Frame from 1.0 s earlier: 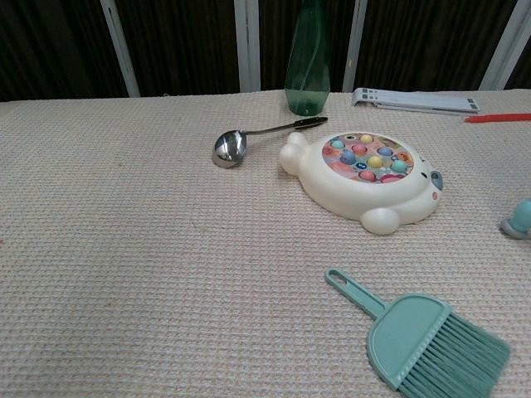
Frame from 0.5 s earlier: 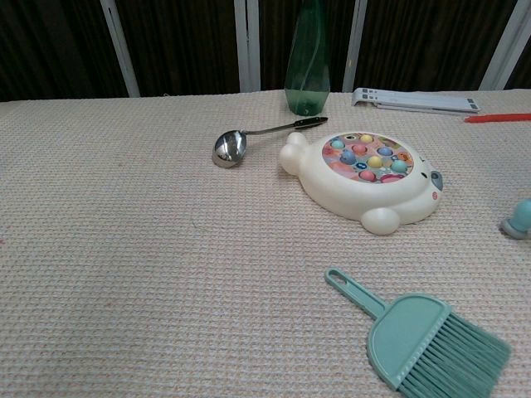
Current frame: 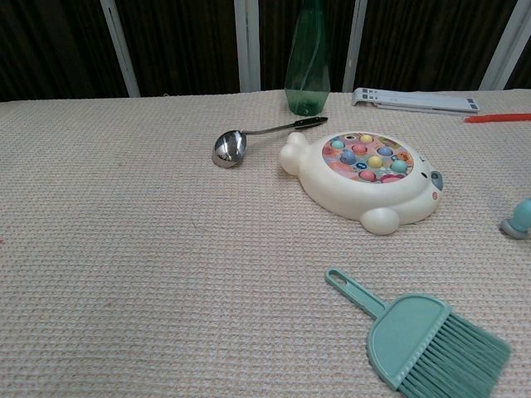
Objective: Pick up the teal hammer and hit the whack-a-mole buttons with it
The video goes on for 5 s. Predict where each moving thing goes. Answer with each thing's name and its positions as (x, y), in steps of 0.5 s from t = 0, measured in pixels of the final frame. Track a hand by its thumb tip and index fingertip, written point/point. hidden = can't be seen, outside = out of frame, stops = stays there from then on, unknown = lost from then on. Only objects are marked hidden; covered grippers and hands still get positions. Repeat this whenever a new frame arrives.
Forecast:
teal toy hammer: (524, 218) (524, 218) (524, 218) (524, 218) (524, 218) (524, 211) (524, 182) (451, 124) (408, 136) (422, 144) (421, 127)
five-fingered robot hand: outside outside outside outside outside outside outside (450, 129)/(446, 137) (405, 141)/(402, 138) (419, 148)/(415, 147) (416, 132)/(414, 131)

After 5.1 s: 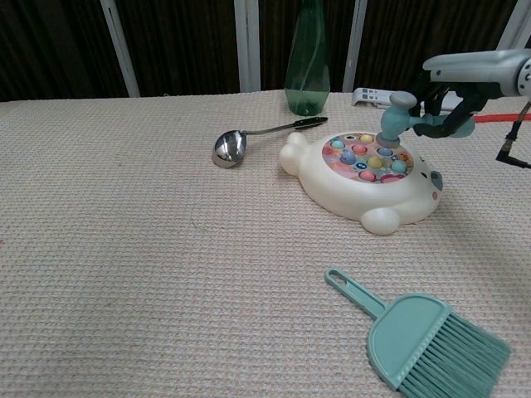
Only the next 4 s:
teal toy hammer: (421, 123) (406, 132) (408, 130) (448, 138) (506, 165) (517, 185) (520, 188) stops
five-fingered robot hand: (415, 128)/(413, 127) (402, 136)/(401, 134) (404, 135)/(402, 132) (444, 144)/(440, 142) (506, 172)/(499, 170) (518, 193)/(511, 191) (526, 197)/(516, 194) (529, 201)/(510, 178) (529, 198)/(498, 174)

